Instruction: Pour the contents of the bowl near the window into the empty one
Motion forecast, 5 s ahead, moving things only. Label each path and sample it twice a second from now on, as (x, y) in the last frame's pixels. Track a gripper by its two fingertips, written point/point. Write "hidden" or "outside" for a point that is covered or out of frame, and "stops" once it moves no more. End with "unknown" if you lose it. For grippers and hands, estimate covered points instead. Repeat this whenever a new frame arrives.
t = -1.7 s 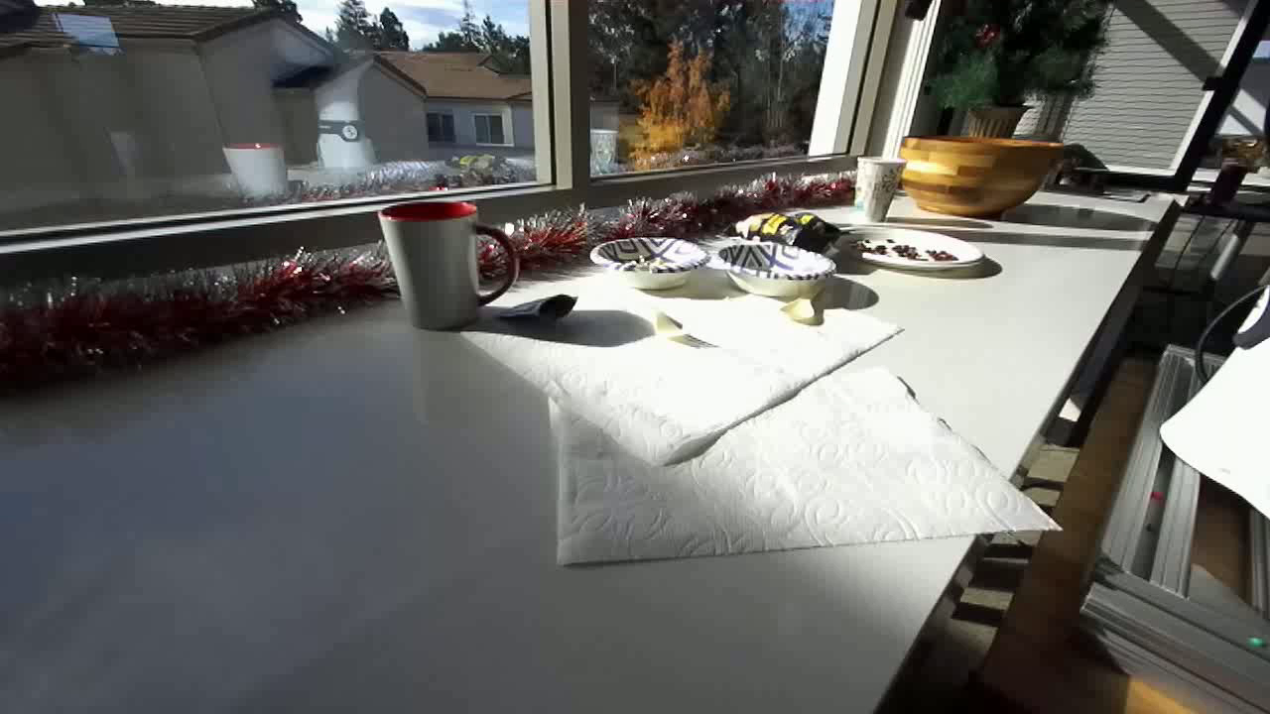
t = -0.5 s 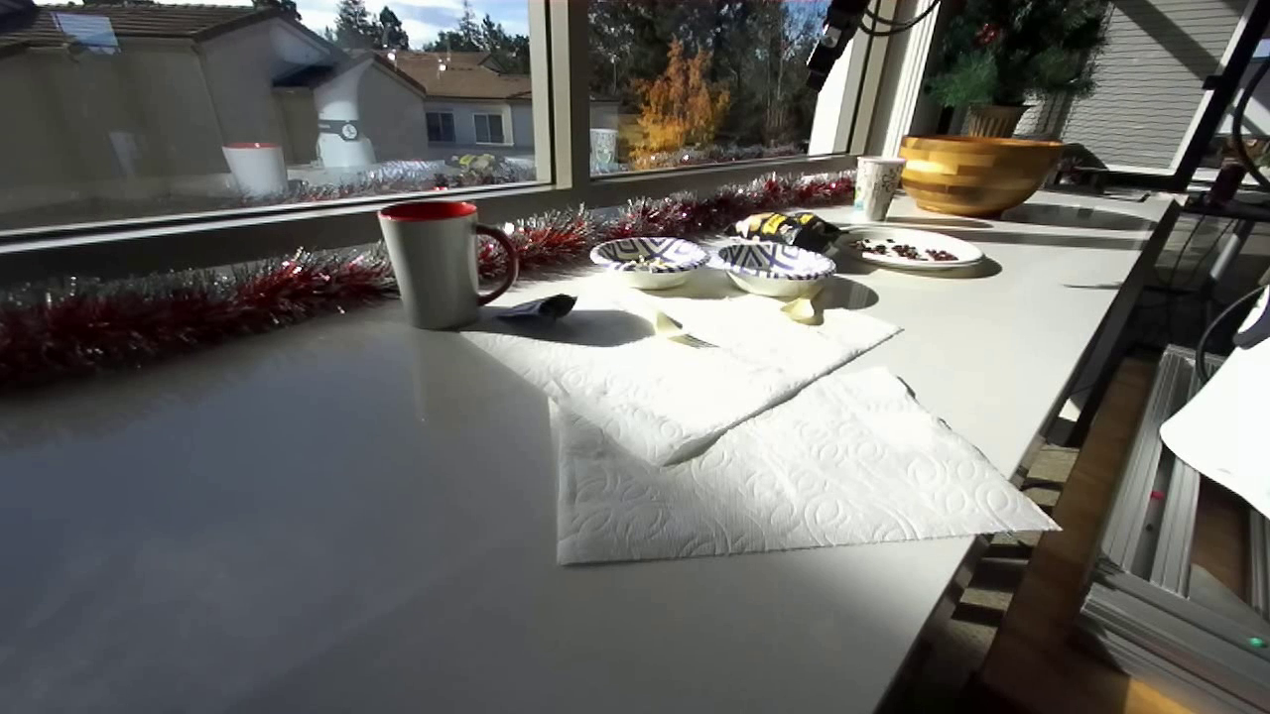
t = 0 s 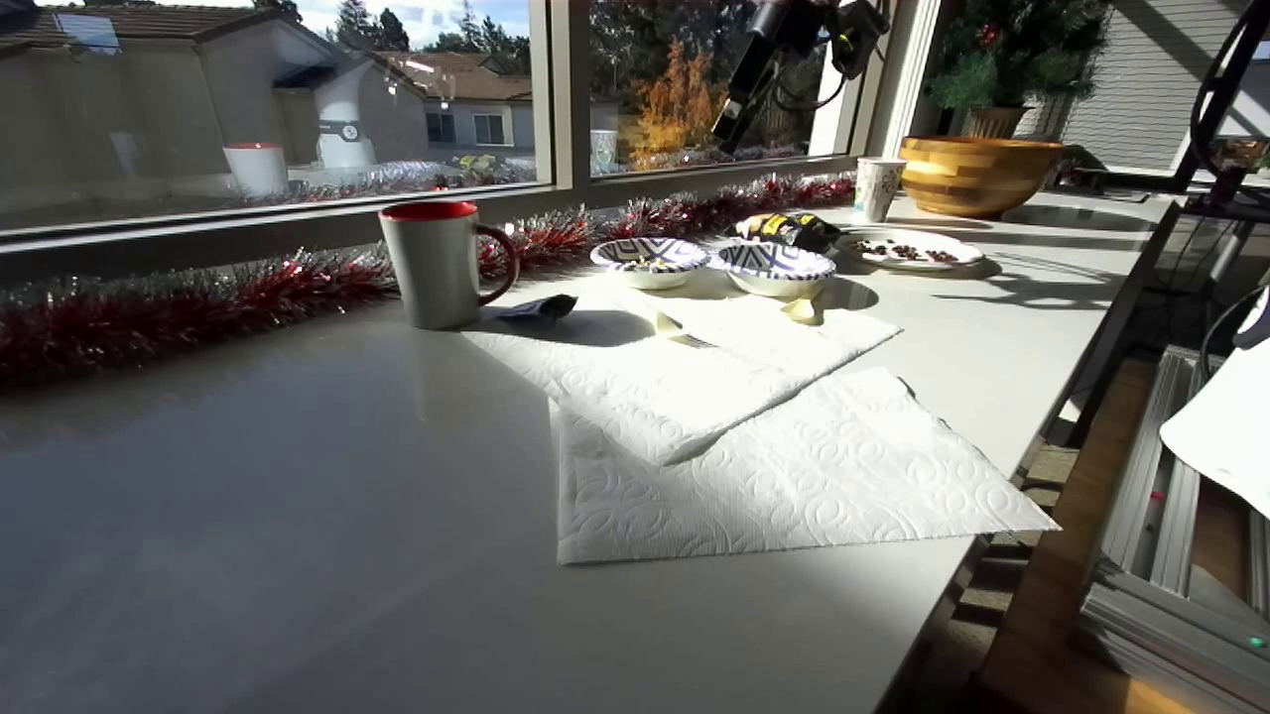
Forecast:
blue and white patterned bowl: (649, 262) (649, 262) (649, 262) (649, 262) (648, 263) (644, 261) (645, 244) (689, 203) (767, 179) (801, 186) (793, 197)
pale popcorn pieces: (649, 268) (649, 268) (649, 268) (649, 268) (648, 269) (644, 266) (641, 262) hidden (768, 187) (800, 198) (793, 209)
gripper: (728, 152)/(723, 140) (692, 210)/(683, 201) (670, 237)/(660, 224) (665, 247)/(656, 233) (662, 257)/(655, 242) (659, 256)/(657, 251) (658, 243)/(658, 242) (691, 196)/(691, 195) (769, 156)/(770, 155) (794, 162)/(794, 162) (786, 168)/(786, 169)

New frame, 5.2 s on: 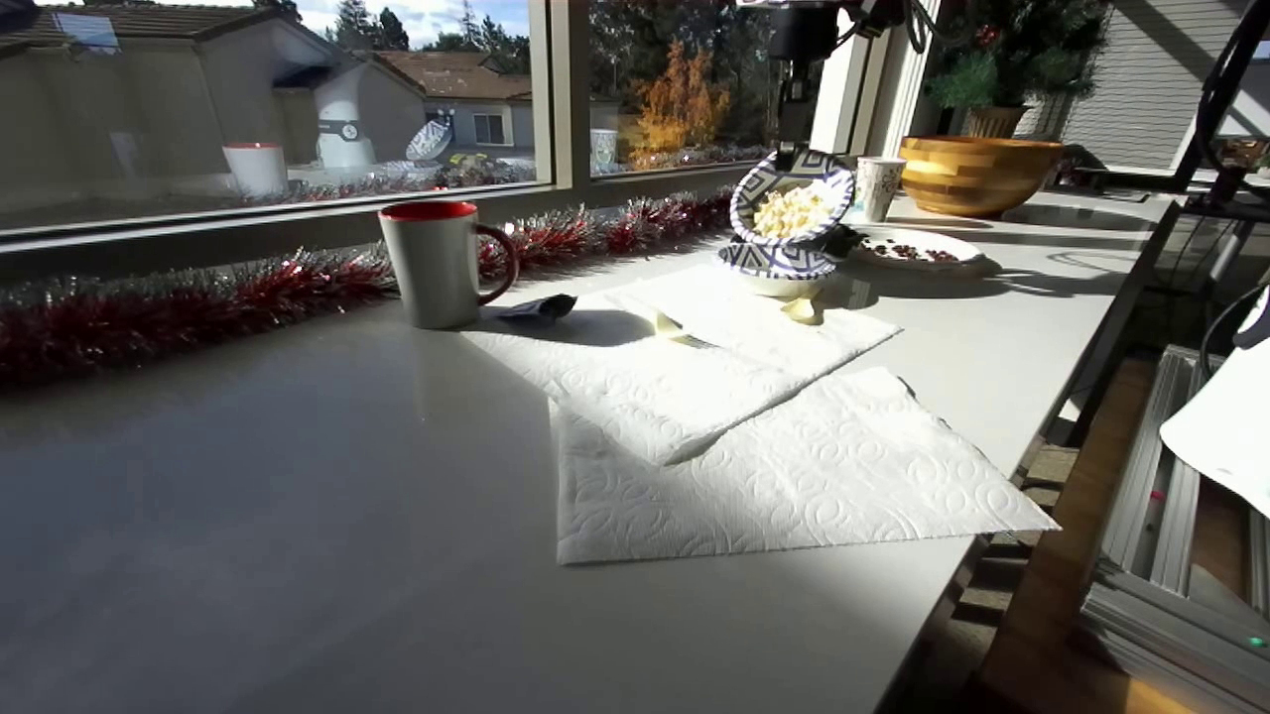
blue and white patterned bowl: (792, 198) (790, 196) (795, 198) (803, 178) (813, 167) (796, 160) (788, 155) (787, 161) (772, 165) (756, 151) (740, 139)
pale popcorn pieces: (792, 210) (792, 210) (797, 214) (794, 217) (794, 227) (784, 258) (782, 272) stops
gripper: (784, 169)/(784, 169) (782, 166)/(782, 166) (781, 164)/(781, 165) (786, 135)/(787, 136) (790, 124)/(790, 125) (765, 118)/(766, 120) (759, 108)/(760, 110) (758, 116)/(758, 118) (744, 120)/(744, 122) (735, 103)/(735, 104) (726, 89)/(726, 90)

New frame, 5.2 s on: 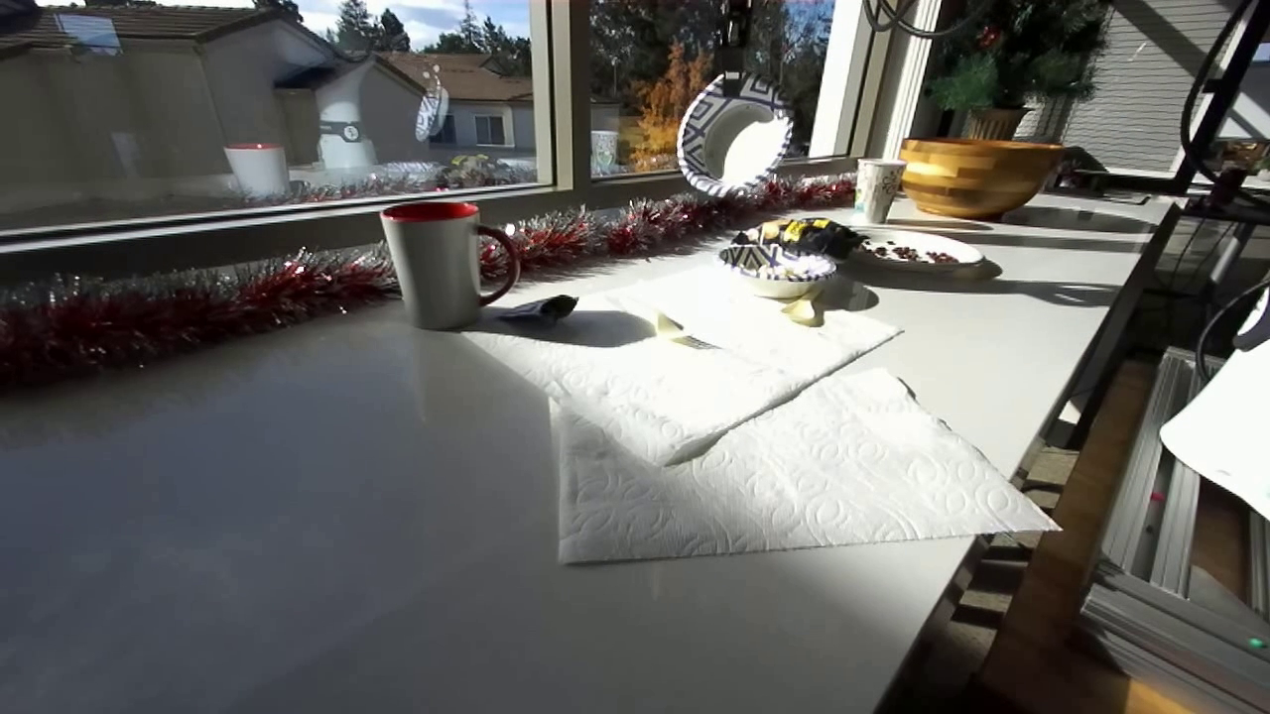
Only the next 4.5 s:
blue and white patterned bowl: (734, 135) (703, 161) (664, 145) (657, 134) (654, 178) (638, 215) (634, 245) (637, 258) stops
gripper: (730, 89)/(730, 90) (711, 125)/(711, 126) (677, 116)/(676, 116) (682, 124)/(682, 124) (679, 180)/(679, 179) (665, 214)/(664, 213) (661, 239)/(658, 236) (700, 207)/(688, 201) (752, 98)/(732, 106) (843, 43)/(802, 58)

